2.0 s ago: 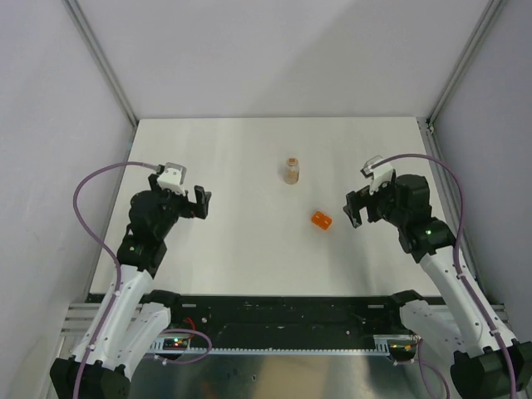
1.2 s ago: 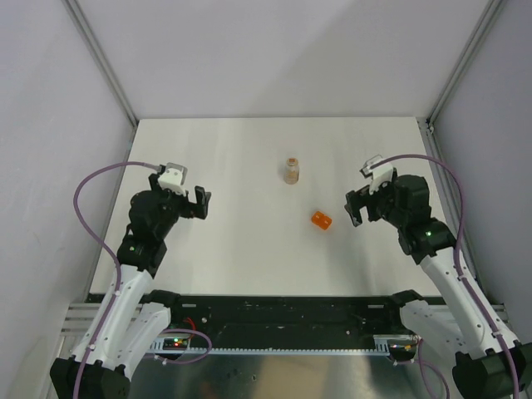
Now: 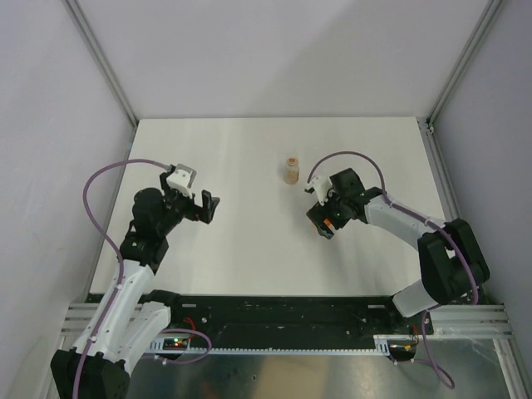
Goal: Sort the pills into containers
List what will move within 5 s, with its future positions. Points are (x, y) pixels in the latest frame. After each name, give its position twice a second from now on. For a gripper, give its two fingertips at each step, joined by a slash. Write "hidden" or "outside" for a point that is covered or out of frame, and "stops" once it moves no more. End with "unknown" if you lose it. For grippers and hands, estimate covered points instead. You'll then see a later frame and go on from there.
orange pill box: (321, 220) (321, 220) (321, 220) (320, 219) (294, 207) (289, 219) (288, 219) (290, 218) (292, 216) stops
robot's left gripper: (192, 187)/(218, 198) (193, 187)/(219, 199) (193, 187)/(219, 199) (197, 188)/(222, 201) (246, 176)/(258, 206) (281, 200)/(284, 230) (286, 206)/(287, 227) (289, 209)/(290, 222) (290, 206)/(293, 217) (284, 187)/(292, 202) (278, 178)/(289, 194)
robot's right gripper: (320, 233)/(335, 215) (323, 236)/(334, 219) (321, 229)/(330, 216) (321, 227)/(327, 218) (297, 215)/(299, 204) (293, 228)/(293, 216) (294, 230)/(293, 218) (296, 228)/(296, 216) (297, 227)/(298, 213) (297, 227)/(297, 214) (296, 231)/(296, 217)

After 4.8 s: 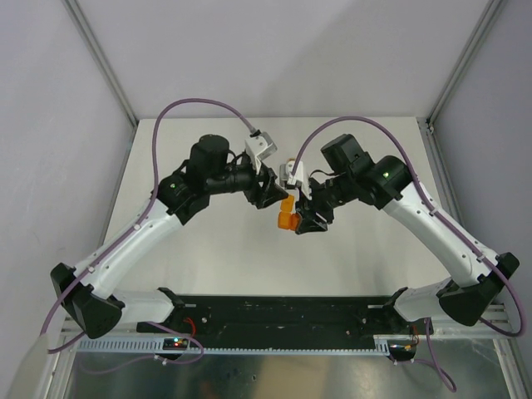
orange pill box: (291, 218) (300, 212) (308, 214) (317, 221) (320, 224) stops
clear pill bottle: (292, 171) (292, 171) (292, 171) (292, 171) (292, 171) (292, 171) (292, 171) (292, 171) (293, 167) (294, 162) (295, 157)
robot's left gripper: (278, 179)/(288, 195) (274, 175)/(288, 193) (235, 161)/(257, 183) (226, 162)/(249, 184) (226, 163)/(249, 185) (226, 165)/(249, 187) (224, 165)/(247, 187) (225, 166)/(248, 187) (225, 166)/(248, 187) (226, 166)/(248, 188) (244, 169)/(263, 191)
robot's right gripper: (296, 231)/(296, 217) (301, 227)/(302, 214) (315, 221)/(321, 211) (321, 234)/(328, 226) (321, 235)/(329, 226) (318, 224)/(332, 206) (298, 173)/(315, 159) (286, 171)/(303, 161) (285, 173)/(299, 164) (287, 172)/(297, 166) (291, 156)/(301, 147)

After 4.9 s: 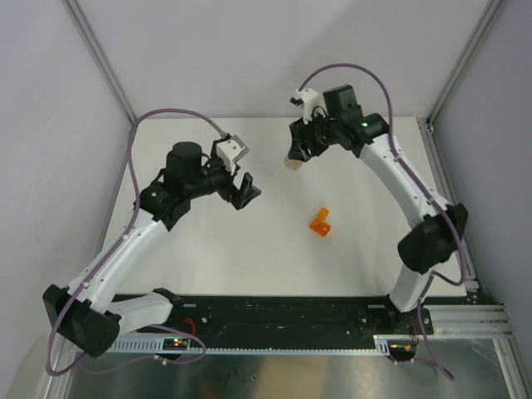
clear pill bottle: (295, 156) (292, 163) (290, 169) (290, 172) (291, 169) (292, 166) (292, 168) (293, 177) (293, 186) (291, 182) (286, 175)
small round bottle cap: hidden hidden (298, 163) (299, 162) (301, 159) (302, 155) (302, 156) (303, 165) (305, 173) (302, 169) (295, 163)
robot's left gripper: (242, 169)/(261, 191) (269, 160)/(286, 187) (279, 164)/(295, 190) (288, 173)/(295, 186) (286, 172)/(295, 186) (284, 172)/(293, 186) (284, 173)/(293, 187) (293, 191)/(296, 204) (293, 202)/(293, 216) (284, 188)/(290, 203) (272, 178)/(282, 191)
robot's right gripper: (291, 156)/(301, 148) (289, 168)/(295, 161) (292, 170)/(296, 163) (293, 167)/(297, 161) (300, 165)/(307, 154) (301, 161)/(308, 154) (299, 162)/(303, 157) (304, 176)/(305, 167) (303, 197)/(303, 171) (303, 166)/(313, 144) (293, 160)/(303, 150)

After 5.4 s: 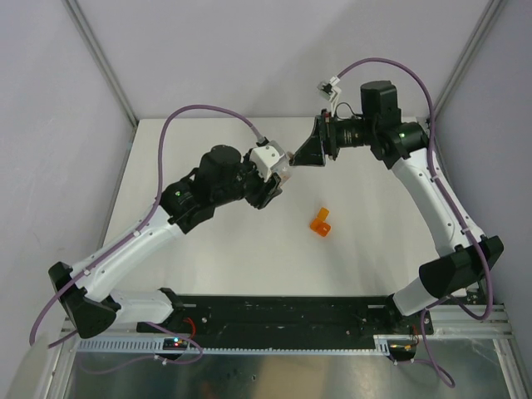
clear pill bottle: (282, 170) (283, 172) (289, 185) (291, 195) (289, 178) (286, 171) (284, 170) (284, 182) (286, 207) (289, 196) (289, 185)
small round bottle cap: (290, 159) (292, 160) (300, 173) (304, 183) (299, 168) (295, 160) (294, 160) (294, 170) (301, 195) (302, 185) (301, 174)
robot's left gripper: (270, 176)/(281, 190) (272, 176)/(283, 190) (287, 196)/(290, 211) (288, 203)/(289, 218) (278, 185)/(286, 200) (272, 178)/(283, 192) (270, 177)/(281, 191) (275, 188)/(283, 202) (285, 215)/(284, 231) (285, 203)/(287, 219) (276, 188)/(285, 204)
robot's right gripper: (289, 162)/(295, 154) (288, 163)/(291, 158) (297, 184)/(297, 172) (301, 206)/(301, 175) (301, 160)/(310, 143) (292, 160)/(299, 151) (289, 162)/(293, 157) (292, 174)/(294, 166) (299, 205)/(297, 187) (299, 201)/(300, 168) (298, 162)/(307, 143)

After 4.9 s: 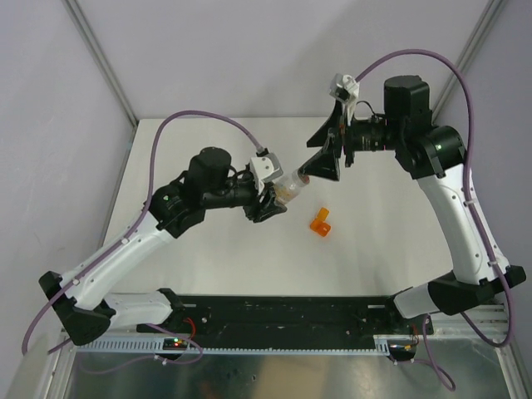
clear pill bottle: (290, 187) (285, 178) (282, 177) (282, 177) (282, 177) (285, 185) (287, 209) (282, 209) (270, 202) (262, 197) (262, 197)
small round bottle cap: (303, 176) (297, 167) (293, 166) (293, 166) (293, 166) (296, 173) (307, 193) (320, 180) hidden hidden hidden
robot's left gripper: (280, 192)/(287, 208) (273, 184)/(283, 199) (271, 182)/(281, 197) (271, 182)/(281, 197) (271, 182)/(281, 197) (275, 189)/(283, 205) (287, 219)/(286, 236) (283, 217)/(283, 233) (267, 203)/(271, 220) (259, 200)/(265, 216) (259, 200)/(265, 217)
robot's right gripper: (299, 169)/(307, 144) (293, 166)/(301, 153) (291, 168)/(296, 158) (289, 169)/(293, 161) (289, 172)/(292, 166) (293, 179)/(294, 171) (303, 208)/(301, 192) (314, 194)/(314, 178) (333, 170)/(341, 160) (353, 179)/(363, 175) (349, 193)/(359, 191)

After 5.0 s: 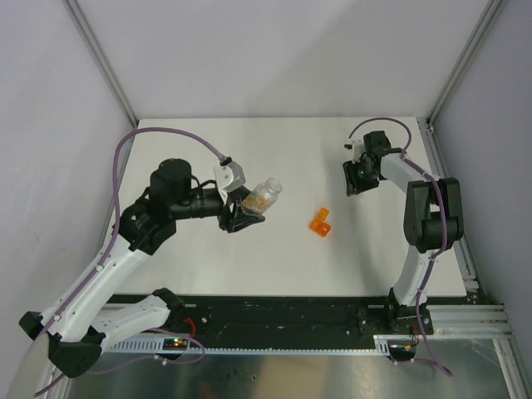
clear pill bottle: (262, 197) (262, 199) (262, 199) (266, 197) (274, 188) (282, 184) (288, 186) (292, 182) (293, 173) (295, 162) (297, 157)
robot's left gripper: (259, 200)/(265, 217) (259, 202)/(264, 218) (259, 202)/(264, 218) (261, 202)/(266, 218) (271, 188)/(277, 203) (278, 190)/(282, 205) (287, 195)/(290, 210) (288, 195)/(292, 210) (288, 187)/(293, 202) (286, 157)/(298, 182) (290, 153)/(305, 181)
robot's right gripper: (349, 194)/(358, 191) (345, 199)/(354, 196) (341, 201)/(356, 196) (347, 187)/(366, 181) (344, 182)/(365, 169) (318, 202)/(329, 175) (298, 195)/(302, 170) (291, 193)/(292, 179) (292, 184)/(292, 171) (299, 162)/(300, 152) (302, 155)/(302, 149)

